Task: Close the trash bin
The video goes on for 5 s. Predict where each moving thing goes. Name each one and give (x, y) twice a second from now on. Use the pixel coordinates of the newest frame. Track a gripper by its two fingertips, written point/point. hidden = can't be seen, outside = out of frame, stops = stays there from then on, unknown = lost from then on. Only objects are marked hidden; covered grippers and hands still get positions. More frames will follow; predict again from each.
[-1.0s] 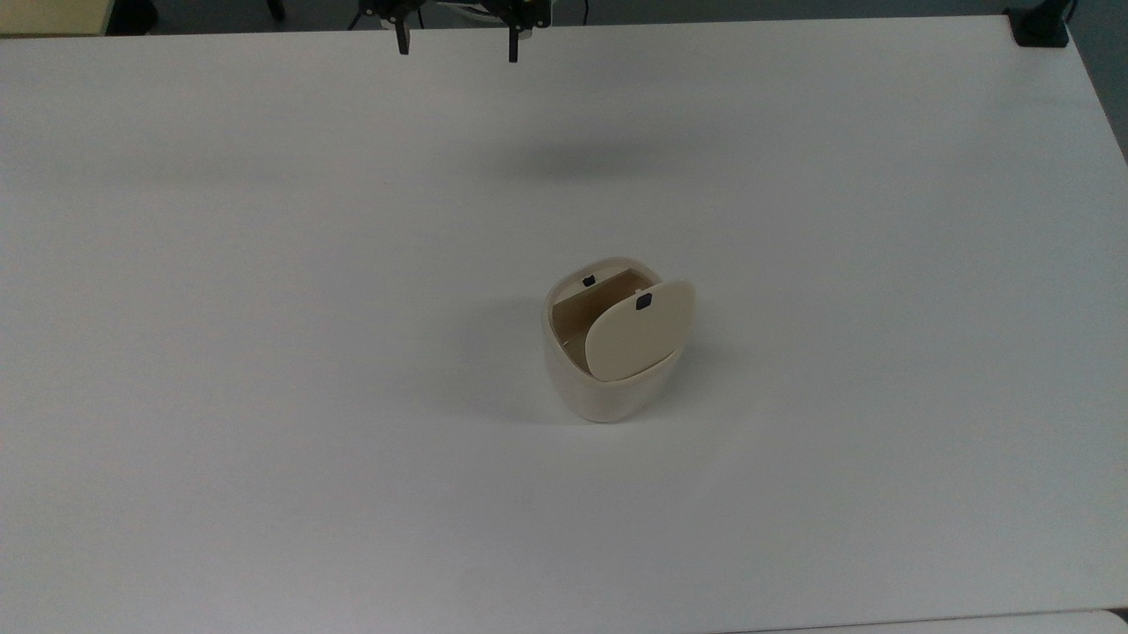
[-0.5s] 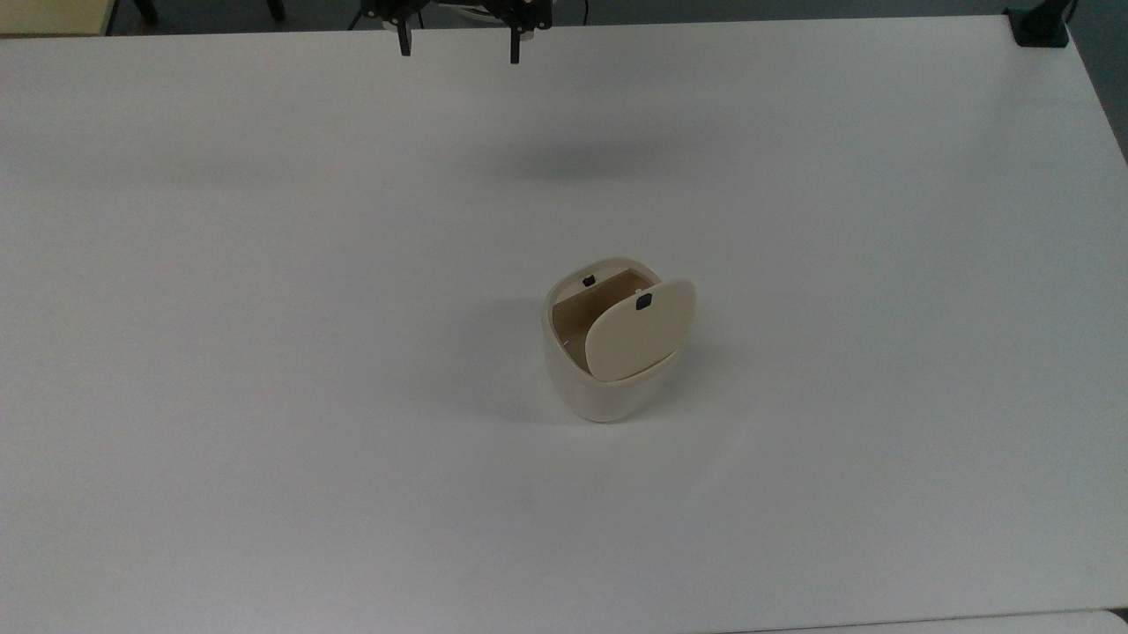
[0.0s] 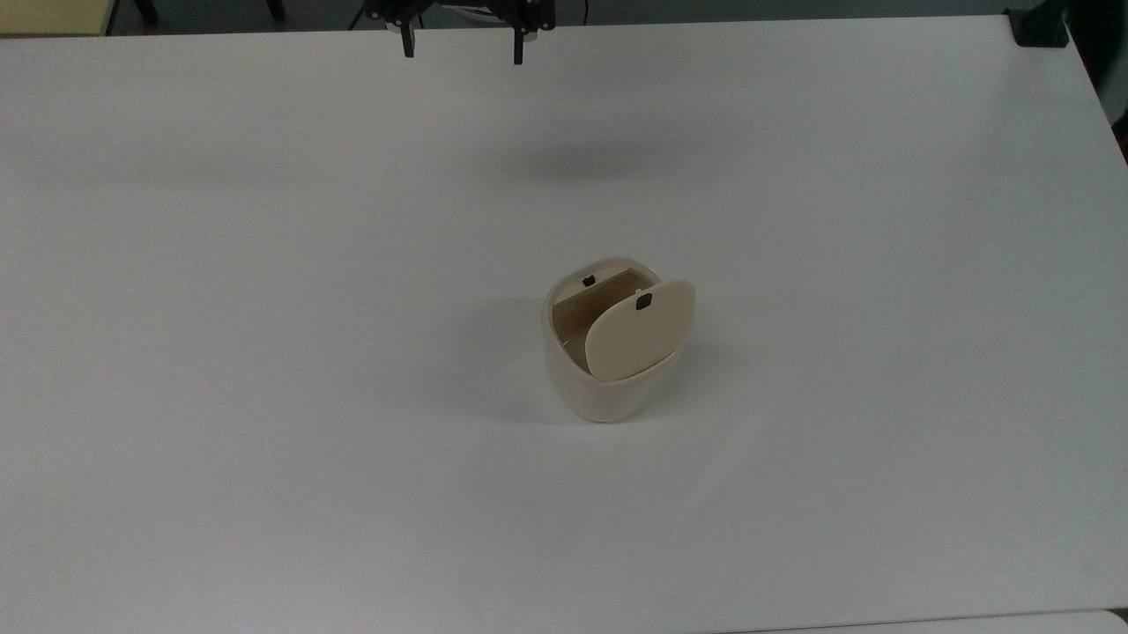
beige trash bin lid: (640, 329) (640, 329) (640, 329) (640, 329) (640, 329) (640, 329) (640, 329) (640, 329) (635, 327) (620, 319) (613, 319)
gripper: (418, 55)/(515, 63) (419, 62)/(515, 69) (418, 63)/(514, 70) (419, 69)/(512, 76) (460, 91)/(476, 92) (470, 132)/(471, 132) (559, 241)/(560, 240) (659, 319)/(660, 319) (650, 319)/(651, 318) (619, 296)/(619, 295) (592, 310)/(593, 310)

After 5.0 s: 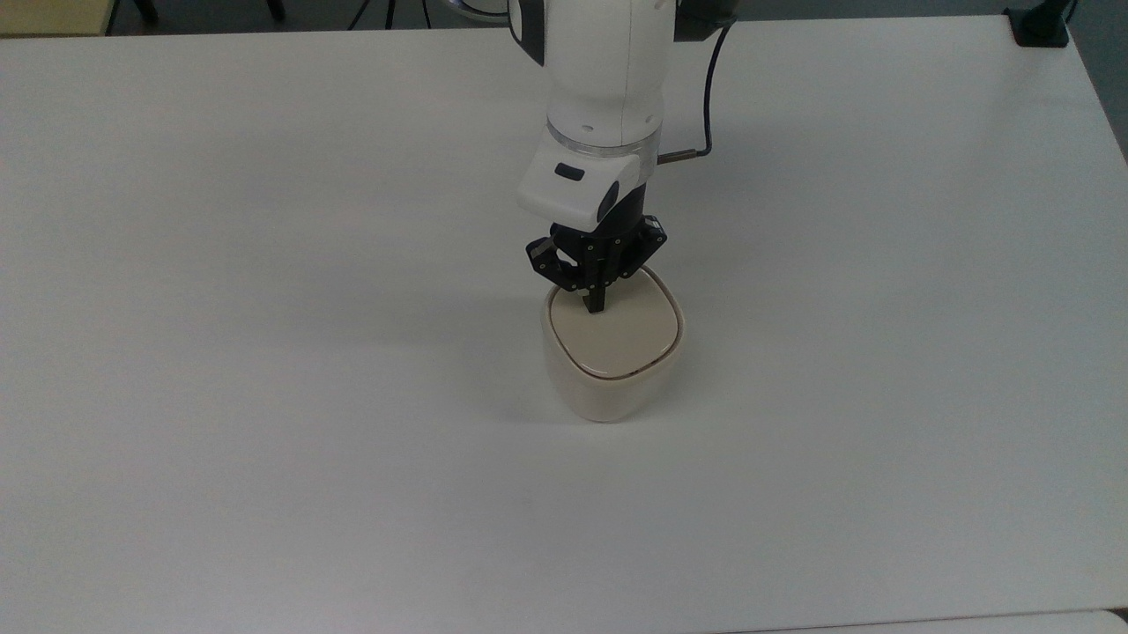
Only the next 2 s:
gripper: (592, 310)/(593, 310) (592, 312)/(593, 311) (559, 241)/(560, 241) (471, 125)/(472, 125) (413, 77)/(440, 80)

